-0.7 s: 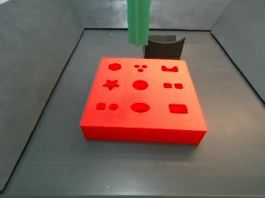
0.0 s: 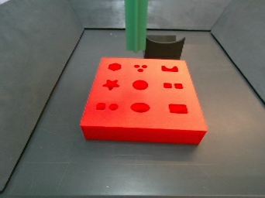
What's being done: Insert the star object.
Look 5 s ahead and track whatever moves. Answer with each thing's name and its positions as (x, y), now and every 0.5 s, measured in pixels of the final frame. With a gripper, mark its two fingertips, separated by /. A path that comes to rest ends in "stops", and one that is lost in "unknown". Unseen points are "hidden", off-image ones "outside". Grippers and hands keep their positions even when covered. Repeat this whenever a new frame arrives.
green star peg: (136, 10) (129, 23) (121, 36) (114, 47) (110, 48) (111, 47) (113, 47) (111, 49) (111, 51) (112, 51) (107, 51)
gripper: outside (135, 4)/(115, 8) (132, 30)/(114, 33) (121, 30)/(102, 33) (120, 32)/(100, 34) (118, 30)/(98, 32) (119, 29)/(98, 31) (118, 30)/(97, 32) (119, 35)/(99, 37) (121, 34)/(102, 36) (114, 36)/(94, 38)

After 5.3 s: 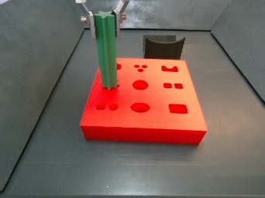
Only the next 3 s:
green star peg: (107, 51) (108, 52) (110, 53) (111, 59) (111, 63) (111, 68) (111, 72)
gripper: (115, 35)/(95, 37) (116, 35)/(95, 37) (118, 36)/(99, 38) (119, 42)/(100, 44) (120, 53)/(102, 55) (120, 57)/(101, 58) (119, 59)/(101, 60)

